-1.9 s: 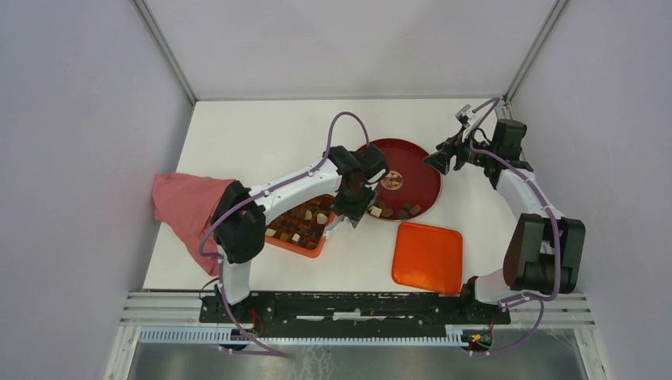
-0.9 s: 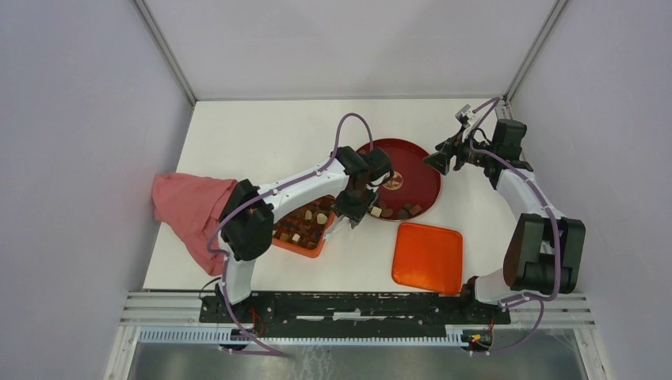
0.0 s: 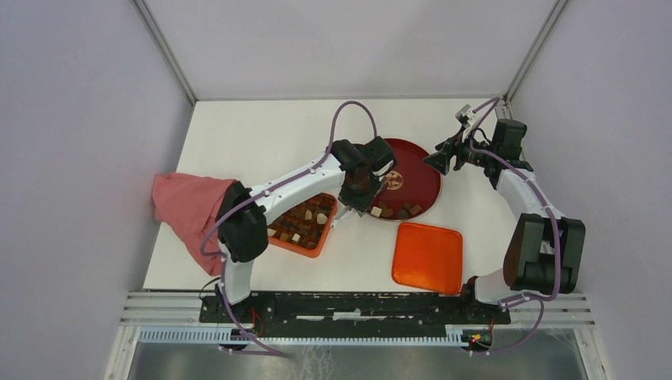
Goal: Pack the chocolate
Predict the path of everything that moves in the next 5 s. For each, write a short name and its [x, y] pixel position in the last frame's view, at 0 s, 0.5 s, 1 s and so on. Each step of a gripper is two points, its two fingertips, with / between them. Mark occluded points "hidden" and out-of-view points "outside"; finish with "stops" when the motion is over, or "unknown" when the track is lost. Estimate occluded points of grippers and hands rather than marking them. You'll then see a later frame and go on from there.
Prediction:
metal tongs: [356, 203] [324, 217] [286, 250] [287, 252] [288, 253] [288, 253] [289, 250] [294, 235] [300, 202] [300, 159] [276, 140]
robot's left gripper: [353, 209]/[362, 214] [321, 222]/[331, 226] [281, 257]/[292, 260] [280, 261]/[291, 264] [281, 265]/[292, 268] [283, 266]/[293, 270] [281, 265]/[294, 270] [286, 241]/[299, 245] [307, 204]/[319, 206] [299, 162]/[311, 164] [270, 142]/[282, 145]

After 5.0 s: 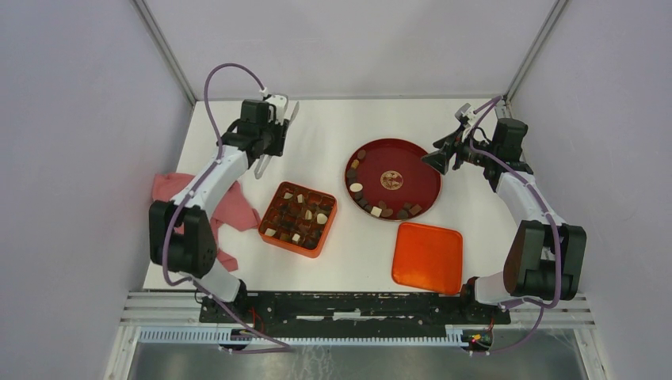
metal tongs: [274, 139] [263, 143] stops
robot's left gripper: [270, 143]/[282, 146] [262, 151]/[271, 153] [255, 148]/[266, 149] [253, 145]/[268, 147] [244, 124]/[260, 124] [219, 102]/[249, 99] [242, 188]/[258, 183] [252, 216]/[259, 212] [257, 226]/[263, 222] [260, 226]/[266, 223] [264, 226]/[270, 222]
robot's right gripper: [422, 158]/[433, 144] [422, 158]/[433, 145] [421, 160]/[432, 147] [421, 160]/[432, 147] [421, 162]/[432, 149] [425, 166]/[438, 140] [412, 242]/[404, 219] [404, 254]/[394, 243] [395, 252]/[391, 250] stops

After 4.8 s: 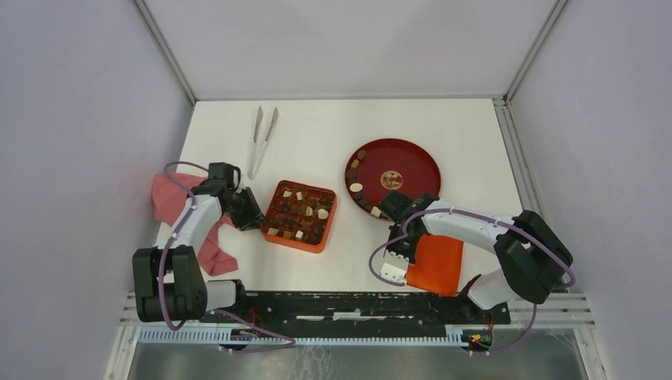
orange square lid: [427, 260] [415, 266] [388, 231] [371, 177] [369, 153] [366, 152] [364, 155] [359, 154] [352, 142] [355, 126] [361, 120]
robot's left gripper: [261, 226]/[267, 223] [270, 229]/[278, 225] [275, 221]/[289, 213] [266, 189]/[286, 184] [292, 141]/[305, 150] [325, 120]/[346, 121] [352, 148]/[358, 148] [341, 154]/[343, 153] [339, 140]/[340, 139] [339, 129]/[340, 127] [334, 137]/[341, 107]
robot's right gripper: [393, 249]/[393, 249] [385, 247]/[385, 247] [378, 201]/[378, 201] [384, 143]/[384, 143] [394, 115]/[394, 115] [390, 123]/[390, 123] [387, 124]/[387, 124] [386, 126]/[398, 96] [347, 172]/[352, 135] [366, 155]/[371, 137] [368, 147]/[368, 147]

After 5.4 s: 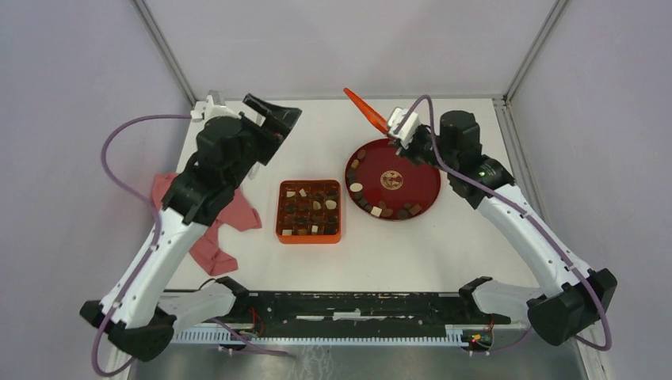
orange square lid: [371, 114] [344, 151] [339, 158] [338, 162] [339, 164] [341, 161] [341, 156] [347, 153] [359, 156] [356, 171] [338, 187]
robot's left gripper: [282, 134]/[299, 111] [271, 169]/[300, 174] [275, 140]/[286, 145] [306, 146]/[310, 156] [313, 150]/[313, 152] [312, 141]/[312, 143] [315, 139]/[314, 140] [315, 128]/[312, 137] [259, 152]/[278, 153] [263, 209]/[266, 208] [274, 225]/[276, 224]
robot's right gripper: [390, 140]/[390, 140] [366, 160]/[366, 160] [373, 164]/[373, 164] [369, 167]/[369, 167] [372, 167]/[371, 166] [361, 172]/[361, 166] [365, 172]/[365, 170] [365, 164]/[365, 162] [378, 179]/[378, 178] [375, 191]/[376, 191] [348, 206]/[348, 206]

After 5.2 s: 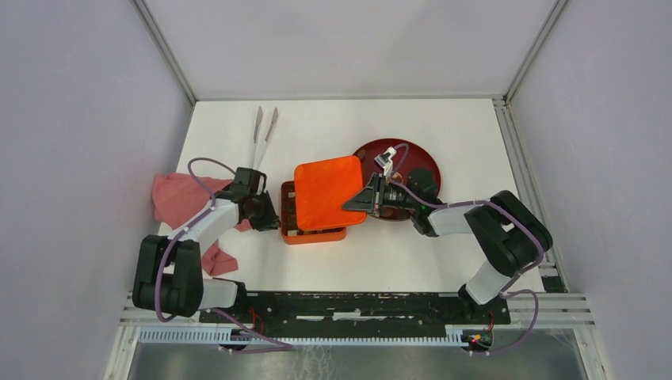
orange square lid: [331, 193] [314, 193] [308, 196] [312, 201] [313, 203] [314, 204] [316, 204] stops
robot's left gripper: [278, 226]/[281, 225] [252, 206]/[260, 202] [242, 206]/[262, 196] [261, 205]/[280, 196] [274, 207]/[291, 199] [279, 203]/[292, 197] [281, 200]/[293, 194] [281, 199]/[294, 194] [283, 200]/[295, 194] stops
robot's right gripper: [342, 207]/[342, 207] [325, 206]/[325, 206] [317, 205]/[318, 206] [322, 211]/[323, 212] [324, 214]/[325, 215] [325, 213]/[330, 216] [328, 210]/[335, 212] [334, 209]/[344, 209] [354, 205]/[365, 203] [345, 180]/[345, 180] [332, 171]/[332, 171]

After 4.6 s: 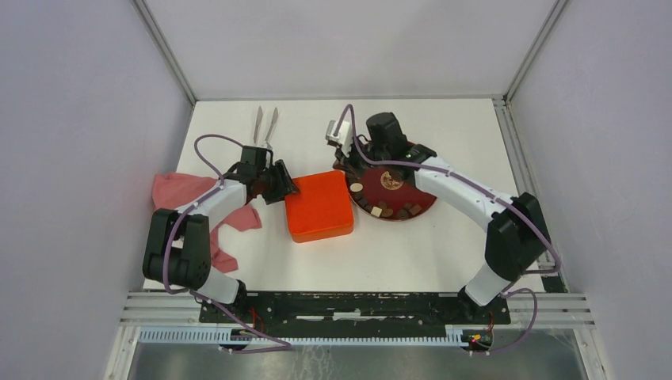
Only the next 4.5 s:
robot's left gripper: [286, 198]/[299, 192] [287, 198]/[299, 192] [287, 197]/[299, 192] [287, 197]/[300, 192] [285, 200]/[300, 194] [271, 200]/[272, 199] [298, 230]/[298, 229] [259, 167]/[281, 165] [243, 144]/[268, 153] [245, 136]/[267, 145]
robot's right gripper: [334, 165]/[334, 165] [336, 178]/[336, 178] [332, 176]/[332, 176] [347, 221]/[347, 221] [351, 216]/[350, 214] [362, 243]/[362, 242] [372, 215]/[372, 214] [398, 167]/[405, 144] [418, 115]/[445, 81] [422, 101]/[454, 78]

